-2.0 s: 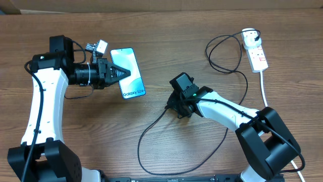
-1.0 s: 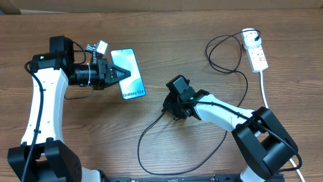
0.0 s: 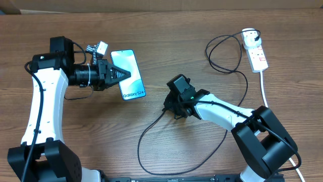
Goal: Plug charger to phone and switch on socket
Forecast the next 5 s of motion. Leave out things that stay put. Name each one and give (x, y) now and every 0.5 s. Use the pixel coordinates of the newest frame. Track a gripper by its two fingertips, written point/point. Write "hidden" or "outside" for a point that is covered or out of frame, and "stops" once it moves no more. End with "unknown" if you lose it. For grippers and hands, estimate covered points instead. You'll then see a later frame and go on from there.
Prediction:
black charger cable plug: (168, 107) (167, 107) (159, 106) (145, 111) (142, 113) (142, 111) (142, 111) (143, 108) (144, 105) (143, 107) (142, 108)
robot's right gripper: (168, 105)/(171, 106) (170, 105)/(170, 105) (157, 103)/(157, 103) (146, 118)/(146, 118) (144, 120)/(144, 120) (143, 117)/(143, 117) (143, 117)/(143, 117) (143, 116)/(143, 116) (146, 113)/(146, 113) (144, 114)/(144, 114) (143, 117)/(143, 117)

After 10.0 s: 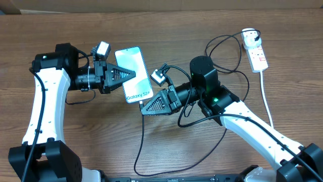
Galaxy smartphone: (134, 75) (134, 75) (134, 75) (134, 75) (134, 76) (134, 76) (134, 76) (132, 75) (126, 71) (128, 70) (143, 72)
black charger cable plug: (141, 106) (141, 105) (142, 105) (142, 105) (143, 105) (144, 106) (144, 106) (142, 104) (138, 101) (139, 97) (149, 97)
robot's left gripper: (134, 74)/(134, 74) (134, 74)/(134, 74) (134, 74)/(134, 74) (135, 74)/(135, 74) (135, 75)/(135, 75) (136, 77)/(136, 76) (136, 76)/(135, 76) (136, 78)/(136, 78) (128, 72)/(128, 72) (123, 72)/(123, 71) (150, 74)/(150, 74)
robot's right gripper: (143, 112)/(143, 112) (143, 112)/(143, 112) (144, 110)/(144, 110) (144, 109)/(144, 109) (145, 109)/(145, 109) (147, 106)/(147, 106) (147, 106)/(147, 106) (146, 100)/(147, 102) (145, 97)/(148, 103) (157, 95)/(171, 105) (165, 96)/(183, 104)

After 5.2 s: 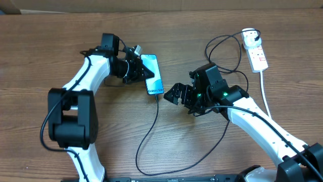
Galaxy smartphone: (152, 74) (154, 76) (156, 77) (156, 80) stops
robot's left gripper: (153, 76)/(153, 76) (154, 77)/(155, 76) (158, 79)/(158, 79) (154, 81)/(157, 79) (148, 83)/(153, 81) (129, 80)/(135, 77) (95, 64)/(122, 61) (92, 64)/(120, 63) (96, 64)/(123, 62) (102, 67)/(126, 63) (105, 70)/(129, 66)
robot's right gripper: (166, 97)/(185, 105) (167, 97)/(186, 104) (167, 97)/(186, 104) (168, 97)/(187, 104) (170, 97)/(189, 104) (175, 99)/(196, 105) (235, 45)/(260, 58) (278, 28)/(301, 45) (288, 24)/(313, 39) (291, 23)/(316, 38) (283, 29)/(307, 42)

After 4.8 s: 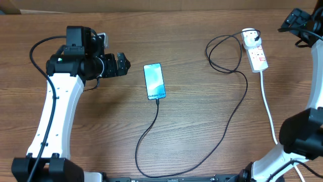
robot's right gripper: (290, 23)/(315, 37) (276, 40)/(299, 50) (265, 47)/(286, 57) (263, 46)/(283, 57) (262, 47)/(281, 59) (262, 49)/(280, 61) (261, 48)/(279, 60) (260, 49)/(278, 61) stops

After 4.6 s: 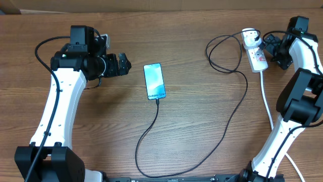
robot's right gripper: (262, 48)/(278, 62) (261, 48)/(277, 62) (260, 49)/(277, 63) (258, 51)/(275, 65) (281, 43)/(299, 61) (280, 37)/(301, 57) (260, 59)/(286, 75) (249, 107)/(276, 121) (248, 114)/(276, 129) (247, 109)/(275, 120) (238, 107)/(265, 109)

